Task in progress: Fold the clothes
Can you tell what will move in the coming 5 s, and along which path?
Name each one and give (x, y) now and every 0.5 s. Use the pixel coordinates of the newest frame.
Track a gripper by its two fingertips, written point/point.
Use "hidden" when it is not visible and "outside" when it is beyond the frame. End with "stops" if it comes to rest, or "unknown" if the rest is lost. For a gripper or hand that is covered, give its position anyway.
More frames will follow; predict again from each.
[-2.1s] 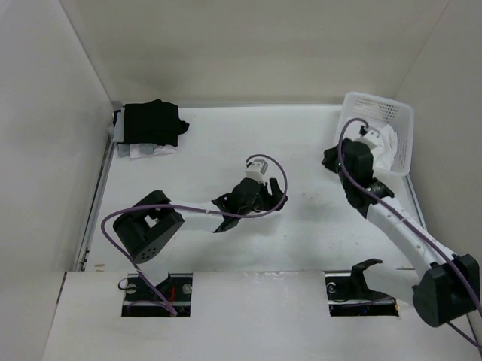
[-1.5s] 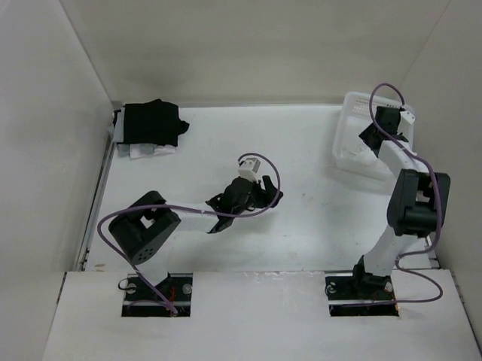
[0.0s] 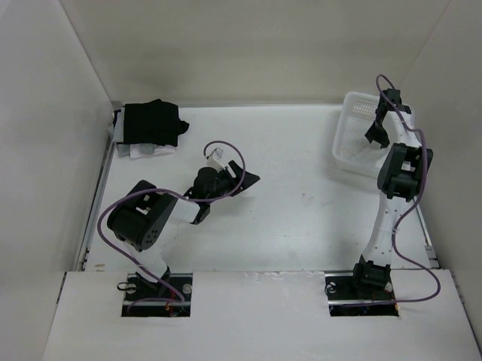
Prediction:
white tank top: (376, 148) (366, 129) (356, 111) (337, 106) (258, 205) (252, 214) (252, 214) (252, 215) (253, 214) (254, 213) (256, 211)
robot's left gripper: (250, 182)/(259, 178) (249, 182)/(257, 177) (249, 182)/(257, 176) (247, 178)/(255, 173) (199, 167)/(207, 159) (214, 197)/(225, 193) (218, 201)/(227, 199) (240, 178)/(251, 177) (259, 176)/(266, 176) (257, 172)/(264, 172) (255, 176)/(265, 175)
robot's right gripper: (374, 143)/(382, 148) (385, 143)/(395, 147) (391, 137)/(391, 137) (353, 77)/(353, 77) (280, 161)/(290, 162) (271, 213)/(272, 213) (244, 233)/(252, 230) (273, 178)/(284, 178) (276, 177)/(279, 177) (279, 171)/(279, 171) (281, 172)/(281, 172)

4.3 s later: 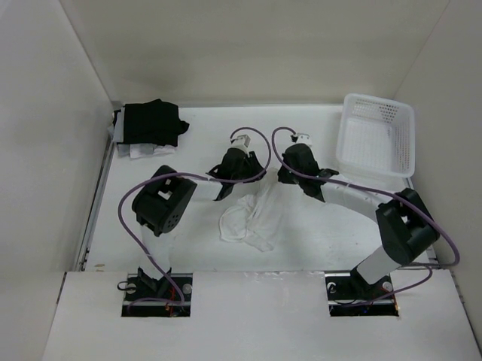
white tank top: (254, 214) (255, 212) (257, 202) (255, 169) (236, 152) (220, 172) (214, 179) (214, 179) (237, 160) (242, 173) (242, 157)
robot's left gripper: (260, 172)/(265, 171) (254, 176)/(264, 175) (267, 173)/(268, 173) (232, 105)/(234, 105) (217, 124)/(218, 124) (201, 187)/(203, 187) (200, 195)/(201, 194) (200, 196)/(202, 195) (200, 172)/(202, 171) (149, 115)/(151, 115) (185, 127)/(186, 126)
robot's right gripper: (279, 172)/(279, 172) (280, 172)/(280, 172) (280, 173)/(280, 173) (281, 116)/(281, 116) (276, 155)/(276, 155) (259, 197)/(267, 197) (267, 179)/(277, 180) (269, 180)/(271, 180) (282, 158)/(282, 158) (339, 128)/(339, 128) (295, 121)/(295, 121)

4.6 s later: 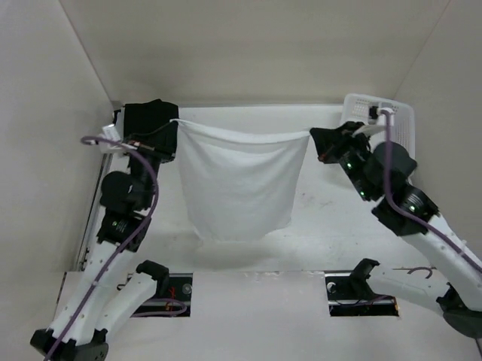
white tank top: (241, 180) (242, 147) (244, 129) (249, 193) (245, 211) (252, 193) stops
robot's left gripper: (174, 121)/(176, 120) (184, 104)/(185, 103) (193, 149)/(195, 148) (197, 197)/(198, 196) (201, 191)/(202, 190) (210, 160)/(211, 158) (203, 169)/(210, 162) (217, 191)/(221, 188) (203, 199)/(210, 194) (197, 202)/(204, 197) (200, 200)/(204, 197)
robot's right gripper: (312, 126)/(312, 126) (291, 95)/(291, 95) (295, 143)/(295, 143) (290, 226)/(290, 226) (299, 198)/(299, 198) (304, 172)/(304, 172) (292, 168)/(298, 171) (290, 205)/(290, 205) (291, 208)/(293, 209) (295, 210)/(304, 214) (291, 211)/(298, 213)

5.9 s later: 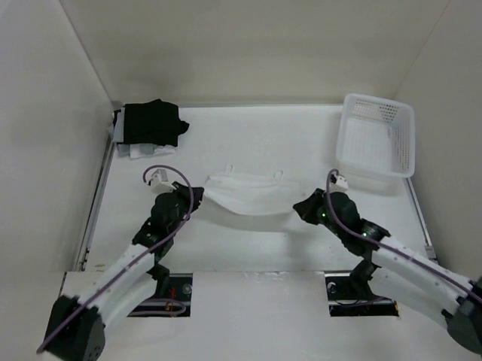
white tank top: (252, 194) (250, 205) (249, 207) (248, 194) (250, 197) (253, 202) (256, 207) (259, 208) (254, 208) (241, 207) (238, 206)
robot's left gripper: (200, 188)/(201, 187) (185, 178)/(186, 177) (196, 179)/(197, 178) (199, 169)/(200, 168) (194, 192)/(195, 191) (183, 206)/(188, 201) (232, 204)/(238, 202) (238, 198)/(244, 196) (228, 187)/(234, 185) (201, 178)/(206, 174) (206, 185)/(211, 182)
robot's right gripper: (294, 205)/(294, 205) (306, 199)/(306, 199) (300, 187)/(300, 187) (297, 179)/(297, 179) (296, 209)/(296, 209) (292, 215)/(301, 220) (287, 210)/(295, 213) (291, 210)/(291, 210) (288, 200)/(288, 200) (226, 192)/(227, 193) (230, 195)/(230, 195)

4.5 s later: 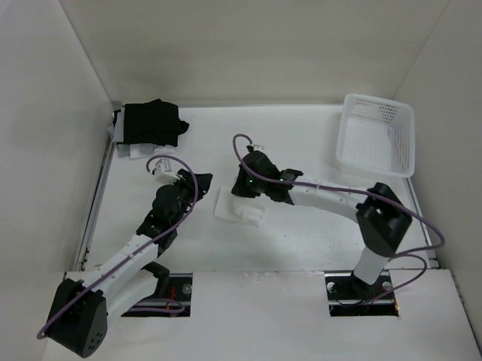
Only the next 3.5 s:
white tank top: (240, 207) (238, 206) (236, 206) (235, 207) (239, 205) (246, 202) (249, 170) (175, 129)
robot's left gripper: (205, 177)/(210, 174) (200, 182)/(205, 179) (222, 196)/(228, 193) (207, 196)/(215, 190) (203, 209)/(217, 201) (232, 197)/(234, 197) (233, 132)/(235, 131) (130, 131)/(135, 119)
robot's right gripper: (233, 191)/(233, 191) (223, 201)/(227, 201) (242, 198)/(242, 198) (239, 198)/(244, 199) (242, 189)/(253, 191) (252, 199)/(263, 199) (272, 191)/(283, 193) (268, 195)/(280, 198)

